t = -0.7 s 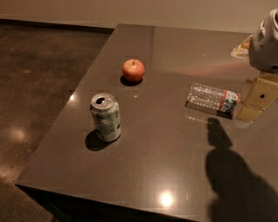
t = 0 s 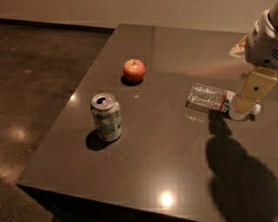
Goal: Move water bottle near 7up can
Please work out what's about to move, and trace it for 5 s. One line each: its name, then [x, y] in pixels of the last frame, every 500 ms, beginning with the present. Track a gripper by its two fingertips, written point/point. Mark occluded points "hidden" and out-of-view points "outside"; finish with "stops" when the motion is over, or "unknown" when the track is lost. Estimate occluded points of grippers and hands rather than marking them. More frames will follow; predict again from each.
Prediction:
clear plastic water bottle: [222, 101] [222, 101] [222, 100] [222, 99] [222, 98] [208, 94] [192, 96] [179, 103] [169, 111] [163, 118] [159, 123]
robot gripper: [236, 118]/[238, 87] [223, 111]/[226, 86] [218, 109]/[221, 87] [217, 109]/[220, 89] [216, 108]/[218, 91] [203, 106]/[206, 89] [189, 108]/[191, 90] [177, 115]/[178, 97] [168, 123]/[169, 105] [163, 130]/[163, 111] [159, 135]/[159, 117]

